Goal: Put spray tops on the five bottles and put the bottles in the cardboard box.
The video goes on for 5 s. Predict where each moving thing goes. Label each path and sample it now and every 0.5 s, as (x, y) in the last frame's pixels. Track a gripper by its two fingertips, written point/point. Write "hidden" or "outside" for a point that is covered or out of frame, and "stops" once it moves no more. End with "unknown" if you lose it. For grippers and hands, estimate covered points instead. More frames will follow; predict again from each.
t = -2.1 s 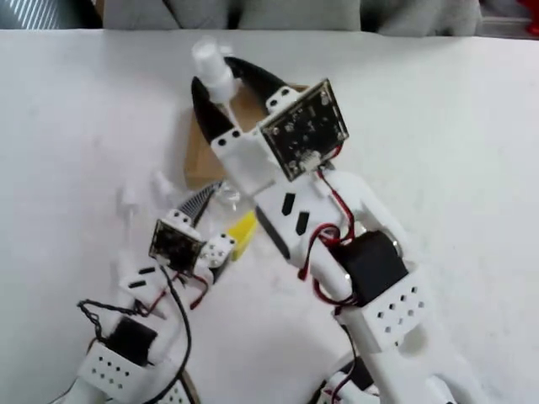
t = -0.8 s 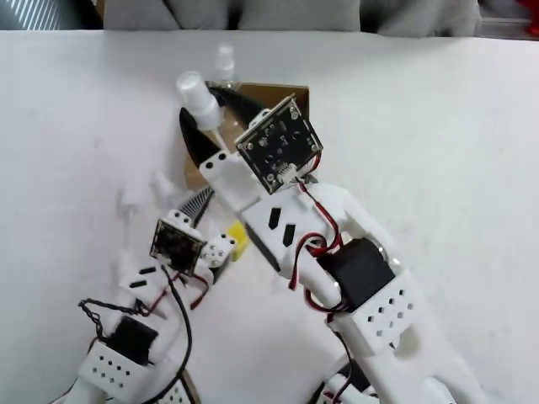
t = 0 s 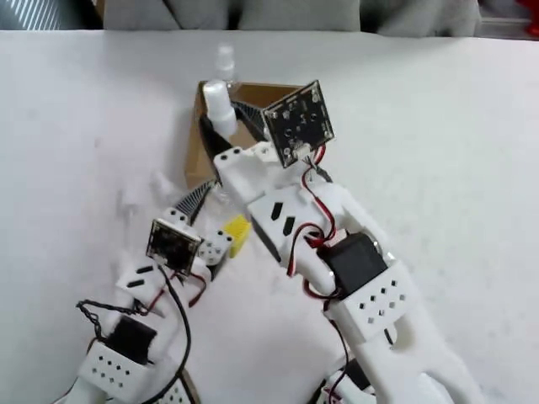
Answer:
white spray top: (222, 115) (227, 131) (231, 155) (228, 172) (228, 177) (225, 175) (205, 167) (175, 157) (157, 128) (173, 53) (181, 64)
clear plastic bottle: (221, 211) (221, 211) (221, 211) (221, 211) (221, 211) (219, 208) (209, 199) (195, 186) (188, 152) (200, 91) (204, 98)
left gripper: (216, 180)/(253, 205) (216, 180)/(253, 205) (214, 180)/(254, 203) (212, 180)/(257, 197) (212, 180)/(257, 197) (211, 177)/(255, 193) (191, 169)/(241, 178) (162, 158)/(218, 157) (140, 130)/(208, 121) (163, 62)/(225, 59) (172, 72)/(221, 72)
right gripper: (202, 114)/(231, 102) (208, 130)/(237, 121) (213, 152)/(242, 145) (210, 170)/(239, 160) (205, 181)/(243, 161) (213, 181)/(263, 153) (254, 181)/(306, 162) (309, 186)/(360, 183) (355, 195)/(364, 201) stops

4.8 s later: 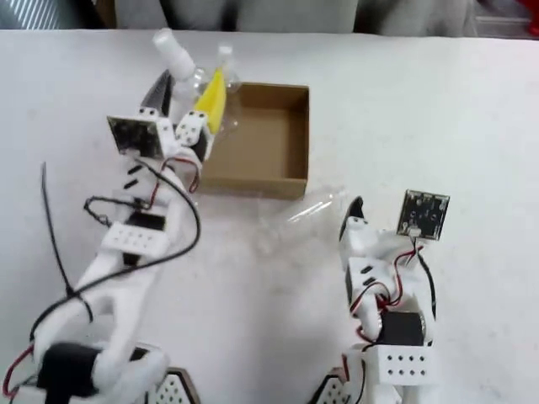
white spray top: (179, 60) (185, 70) (192, 77) (206, 83) (212, 83) (213, 84) (213, 88) (214, 92) (212, 96) (211, 99) (212, 101)
clear plastic bottle: (202, 95) (206, 103) (210, 109) (214, 116) (216, 117) (216, 118) (216, 121) (216, 124) (215, 128) stops
left gripper: (168, 69)/(220, 68) (176, 77)/(222, 77) (183, 82)/(224, 82) (194, 86)/(234, 89) (200, 84)/(239, 90) (202, 85)/(241, 91) (202, 90)/(244, 95) (201, 94)/(245, 98) (194, 93)/(243, 98) (185, 95)/(231, 100) (175, 102)/(206, 105)

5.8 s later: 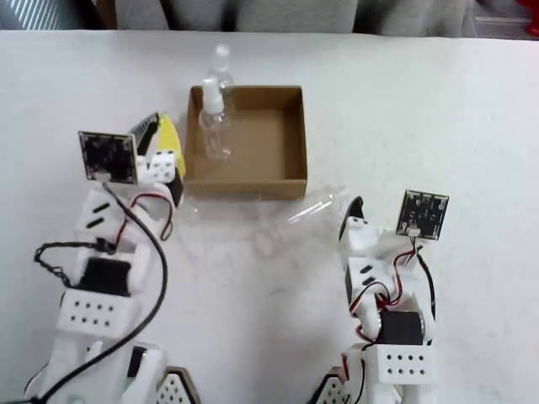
left gripper: (157, 113)/(165, 114) (106, 118)/(118, 120) (125, 142)/(141, 144) (193, 177)/(208, 179) (226, 200)/(246, 202) (236, 200)/(264, 202) (226, 215)/(251, 219) (214, 201)/(251, 203) (212, 195)/(254, 198) (221, 198)/(260, 206) (222, 188)/(263, 194)

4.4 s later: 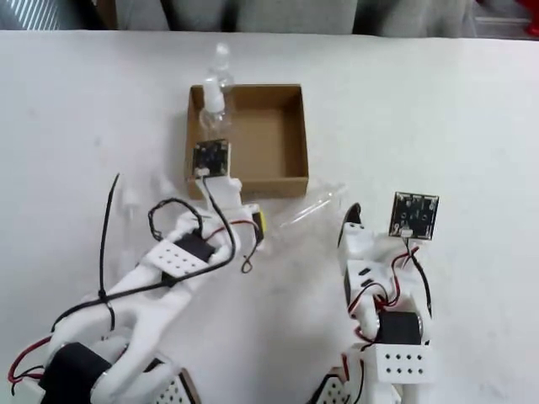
left gripper: (221, 200)/(259, 209) (221, 187)/(262, 194) (227, 190)/(267, 195) (230, 194)/(268, 199) (232, 197)/(269, 203) (224, 232)/(253, 243) (208, 236)/(232, 253) (204, 229)/(230, 247) (203, 222)/(229, 242) (204, 212)/(232, 238) (203, 204)/(238, 238)

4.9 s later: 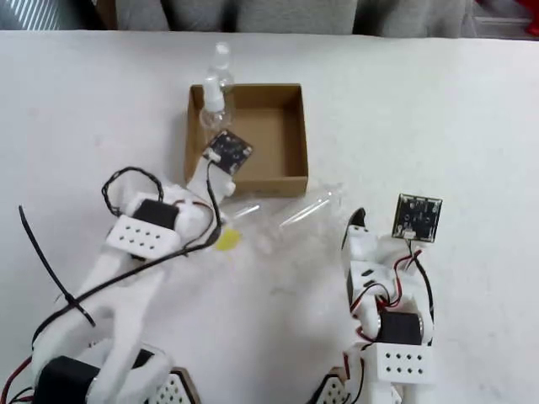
clear plastic bottle: (231, 220) (231, 220) (231, 221) (230, 221) (208, 215) (132, 208) (62, 214) (62, 223) (77, 238) stops
left gripper: (203, 204)/(239, 237) (203, 204)/(236, 241) (209, 207)/(242, 247) (212, 211)/(241, 255) (189, 208)/(211, 246) (118, 200)/(148, 234) (58, 199)/(108, 226) (45, 205)/(102, 222) (39, 218)/(78, 236) (44, 245)/(72, 258) (52, 268)/(76, 279)

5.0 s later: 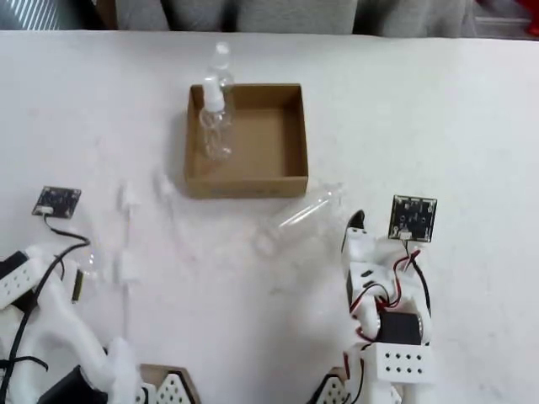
clear plastic bottle: (80, 241) (85, 233) (93, 215) (91, 211) (91, 211) (91, 211) (89, 207) (93, 204) (88, 193) (77, 177) (67, 164)
white spray top: (129, 207) (131, 207) (140, 203) stops
white spray top: (126, 277) (134, 277) (146, 276) stops
left gripper: (52, 268)/(76, 279) (89, 266)/(108, 280) (106, 240)/(125, 252) (101, 212)/(120, 229) (88, 198)/(101, 230) (89, 190)/(109, 236) (93, 183)/(118, 231) (101, 181)/(127, 228) (93, 177)/(123, 223) (73, 171)/(111, 217) (57, 167)/(101, 211)

